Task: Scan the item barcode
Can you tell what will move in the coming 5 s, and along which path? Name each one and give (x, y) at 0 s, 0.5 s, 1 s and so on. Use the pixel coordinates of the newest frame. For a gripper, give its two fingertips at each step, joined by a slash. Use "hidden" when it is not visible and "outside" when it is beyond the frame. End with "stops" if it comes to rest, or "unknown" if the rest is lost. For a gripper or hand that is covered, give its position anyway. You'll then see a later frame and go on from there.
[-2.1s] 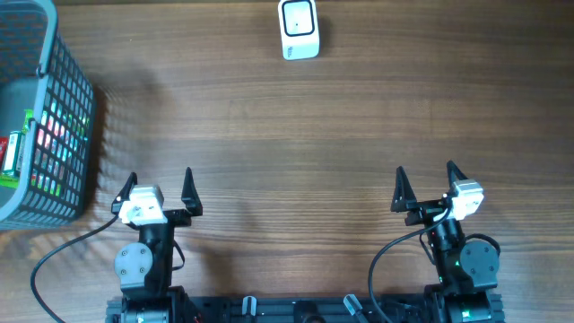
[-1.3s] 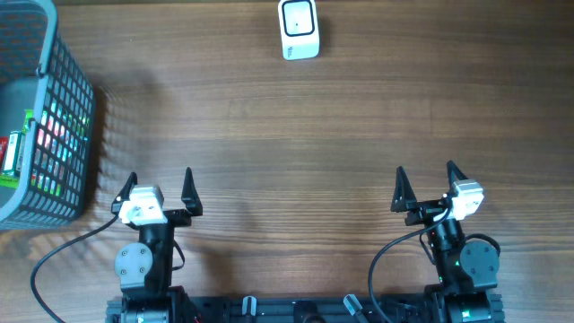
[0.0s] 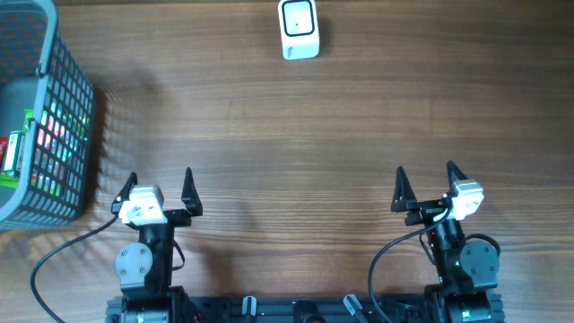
light teal packet: (56, 137) (56, 137) (56, 137) (56, 137) (56, 137) (56, 137) (56, 137) (56, 137) (26, 100) (76, 75) (192, 125)
robot's left gripper: (139, 173)/(188, 170) (154, 169)/(202, 173) (133, 159)/(186, 166) (26, 28)/(98, 2) outside outside/(1, 98) (23, 135)/(51, 100) (46, 145)/(73, 112) (55, 136)/(67, 122) outside/(12, 53) (244, 148)/(261, 144)

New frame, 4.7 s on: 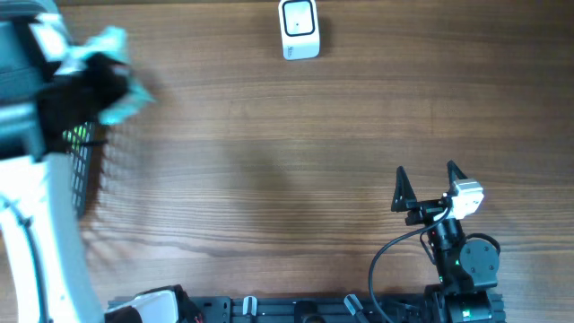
light teal packet: (112, 76) (232, 149) (272, 173) stops
green snack bag: (42, 153) (42, 153) (42, 153) (42, 153) (42, 153) (43, 153) (47, 150) (50, 147) (51, 148) (52, 144) (31, 100)
small dark green and white box: hidden (15, 153) hidden (15, 153) (15, 153) hidden hidden hidden hidden hidden (25, 135)
robot's left gripper: (107, 82)/(127, 70) (258, 163)/(283, 161) (217, 122)/(263, 115) outside outside/(8, 134) (15, 161)/(52, 141) (35, 159)/(57, 141) (29, 158)/(59, 132) (27, 161)/(60, 138) (57, 151)/(59, 148) outside

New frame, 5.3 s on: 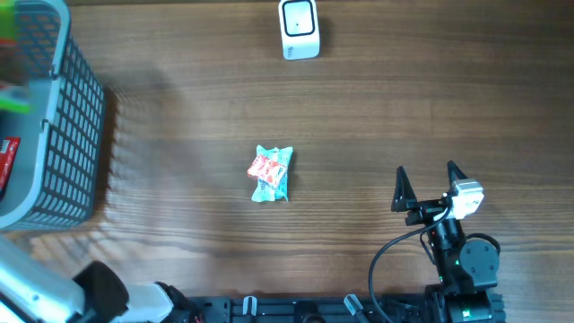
green snack bag: (5, 56) (199, 112) (223, 149) (228, 153) stops
small dark green and white box: hidden (183, 108) (219, 143) (234, 149) stops
robot's left gripper: outside (192, 96)/(196, 93) (201, 151)/(234, 129) (77, 50)/(130, 21) outside outside/(19, 140) (3, 168)/(35, 148) (37, 160)/(51, 147) (13, 166)/(52, 154) outside/(32, 156) outside/(31, 171)

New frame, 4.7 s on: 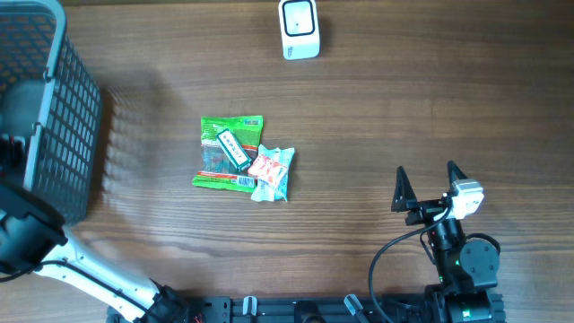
long red stick pack: hidden (5, 164) (12, 160) (13, 151) (167, 127) (288, 136) (330, 170) stops
robot's left gripper: outside/(26, 161) outside/(38, 170) (20, 166)/(58, 154) (32, 152)/(32, 152) (81, 81)/(82, 80) (317, 147)/(318, 147) (309, 153)/(350, 151) (220, 129)/(237, 121) (216, 131)/(224, 128) (190, 134)/(211, 124) (136, 143)/(176, 118)
robot's right gripper: (401, 168)/(447, 162) (401, 168)/(447, 162) (401, 168)/(447, 162) (401, 168)/(447, 162) (401, 168)/(447, 162) (401, 168)/(447, 162) (401, 168)/(447, 162) (397, 169)/(440, 163) (393, 158)/(437, 151) (332, 162)/(353, 155) (258, 184)/(275, 164)

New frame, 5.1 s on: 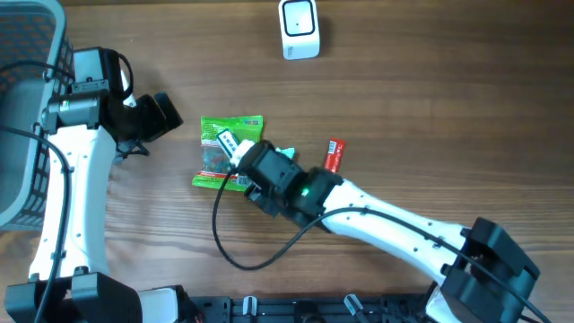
small red and white packet: hidden hidden hidden (268, 167) (271, 166) (272, 165) (271, 157) (301, 132) (346, 144) (356, 151) (359, 152)
robot's right gripper: (255, 188)/(271, 166) (245, 181)/(256, 164) (250, 182)/(256, 173) (254, 181)/(260, 173) (258, 179)/(264, 168) (264, 178)/(270, 167) (270, 178)/(270, 177) (303, 132)/(304, 132) (352, 148)/(353, 148) (351, 150)/(363, 152) (361, 134)/(383, 134)

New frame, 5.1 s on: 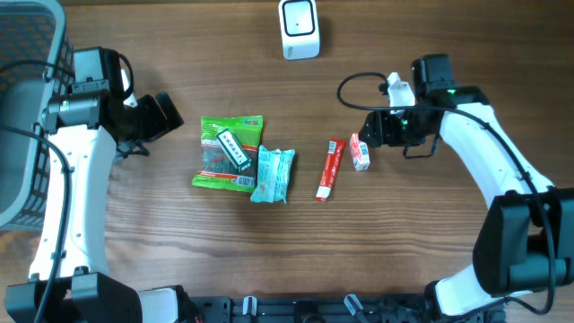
robot's right gripper: (360, 137)/(382, 137) (354, 145)/(377, 141) (358, 153)/(366, 152) (341, 119)/(369, 113) (271, 183)/(272, 182) (265, 197)/(265, 197) (252, 179)/(252, 179) (263, 178)/(263, 178) (267, 172)/(267, 172) (275, 177)/(275, 178) (272, 176)/(272, 176)

